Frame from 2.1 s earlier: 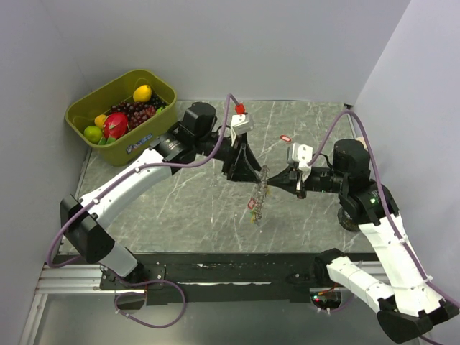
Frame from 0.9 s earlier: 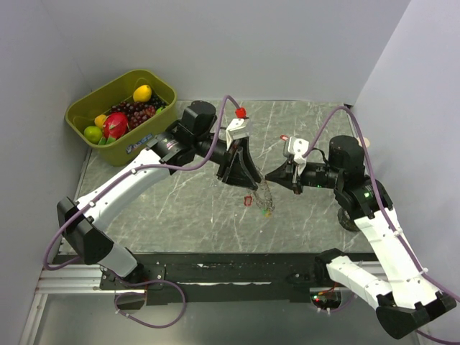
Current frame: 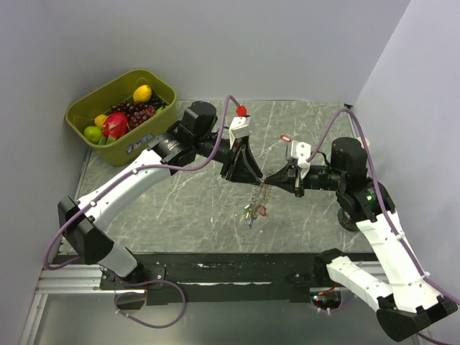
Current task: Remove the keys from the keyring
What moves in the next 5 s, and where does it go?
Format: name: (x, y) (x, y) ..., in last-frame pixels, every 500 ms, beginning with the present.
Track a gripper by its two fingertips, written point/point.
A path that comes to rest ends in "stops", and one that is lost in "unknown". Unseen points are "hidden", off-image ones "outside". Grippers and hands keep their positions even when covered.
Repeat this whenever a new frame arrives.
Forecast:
robot's left gripper: (262, 176)/(261, 183) (264, 181)/(263, 184) (264, 182)/(264, 184) (264, 182)/(264, 184) (264, 182)/(264, 182) (260, 186)/(260, 186) (258, 186)/(258, 186) (258, 186)/(258, 186) (258, 186)/(258, 186) (259, 186)/(259, 186) (260, 182)/(260, 182)
robot's right gripper: (265, 180)/(265, 180) (265, 180)/(265, 180) (265, 180)/(265, 180) (266, 180)/(266, 180) (267, 179)/(267, 179) (276, 174)/(279, 165) (264, 194)/(266, 183) (262, 201)/(262, 187) (260, 190)/(261, 186) (264, 185)/(264, 185) (268, 178)/(268, 178)

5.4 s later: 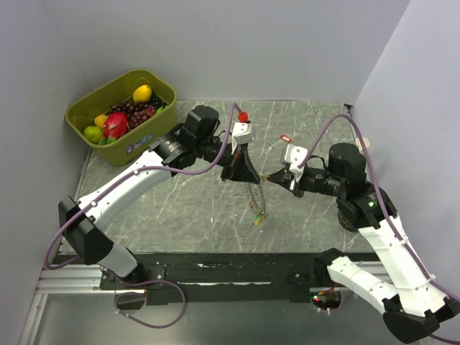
large metal keyring with colored key tags: (257, 198) (257, 192) (258, 192) (257, 188) (253, 183) (255, 184) (259, 187) (262, 186) (265, 188) (268, 201) (267, 215)
robot's left gripper: (260, 181)/(260, 181) (260, 179)/(260, 179) (260, 177)/(260, 177) (259, 174)/(259, 174) (257, 176)/(257, 176) (259, 177)/(259, 177) (261, 175)/(261, 175) (263, 177)/(263, 177) (266, 175)/(266, 175) (271, 188)/(271, 188) (268, 200)/(268, 200)
robot's right gripper: (268, 177)/(268, 177) (266, 175)/(266, 175) (266, 175)/(266, 175) (265, 171)/(265, 171) (260, 170)/(260, 170) (262, 172)/(262, 172) (264, 170)/(264, 170) (261, 166)/(261, 166) (262, 156)/(262, 156) (269, 163)/(272, 156) (267, 189)/(268, 181)

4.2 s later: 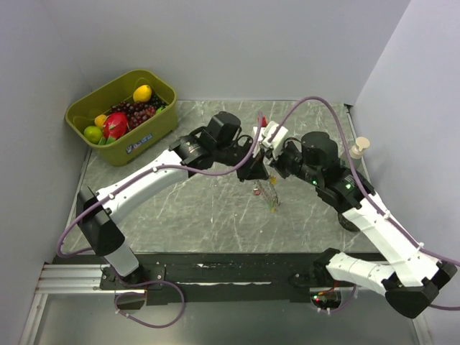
large metal keyring with colored key tags: (267, 189) (269, 209) (266, 218) (264, 219) (263, 220) (262, 222) (262, 222) (262, 223) (262, 223) (261, 223) (262, 218)
robot's left gripper: (268, 178)/(268, 178) (270, 194)/(270, 194) (267, 203)/(267, 203) (266, 203)/(266, 203) stops
robot's right gripper: (266, 155)/(266, 155) (269, 170)/(272, 163) (269, 195)/(268, 188) (273, 200)/(273, 192) (271, 201)/(270, 192) (270, 207)/(269, 198) (267, 209)/(266, 202) (270, 212)/(268, 203) (270, 214)/(267, 201) (268, 208)/(267, 198) (268, 199)/(268, 199)

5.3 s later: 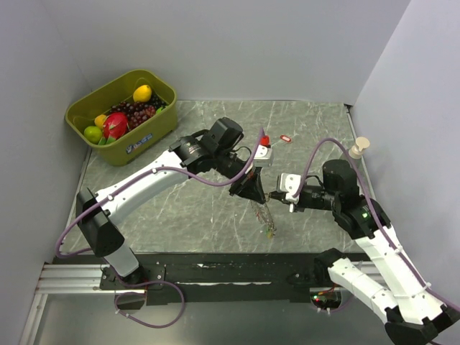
robot's left gripper: (265, 203)/(265, 203) (267, 198)/(267, 198) (269, 195)/(269, 195) (270, 194)/(270, 194) (269, 193)/(269, 193) (267, 191)/(267, 191) (266, 191)/(266, 191) (266, 193)/(266, 193) (263, 194)/(263, 194) stops
robot's right gripper: (269, 194)/(269, 194) (272, 191)/(272, 190) (273, 189)/(273, 188) (273, 188)/(273, 188) (274, 193)/(274, 193) (274, 193)/(274, 193) (276, 206)/(277, 197) (273, 193)/(274, 185) (271, 198)/(271, 190) (270, 201)/(268, 194) (269, 201)/(268, 194)

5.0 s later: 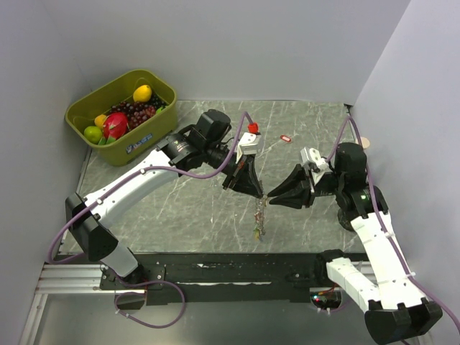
robot's left gripper: (262, 196)/(262, 196) (262, 196)/(262, 196) (262, 197)/(262, 197) (264, 184)/(263, 192) (267, 181)/(267, 188) (262, 187)/(261, 192) (265, 190)/(265, 193) (266, 190)/(265, 194) (266, 189)/(266, 192) stops
robot's right gripper: (269, 201)/(268, 195) (267, 200)/(266, 195) (265, 198)/(265, 198) (265, 198)/(265, 198) (264, 196)/(264, 196) (265, 192)/(265, 192) (265, 193)/(265, 193) (265, 193)/(265, 193) (267, 193)/(267, 193) stops

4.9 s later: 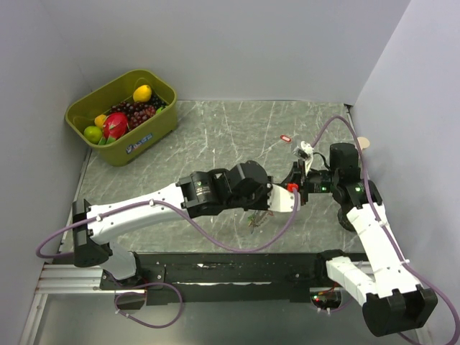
robot's right gripper: (269, 195)/(269, 195) (270, 197)/(271, 192) (276, 196)/(277, 187) (277, 194)/(278, 186) (276, 189)/(276, 189) (272, 197)/(272, 197) (270, 199)/(270, 199) (276, 195)/(277, 187) (274, 187)/(274, 187) (271, 195)/(271, 195) (266, 194)/(266, 194)

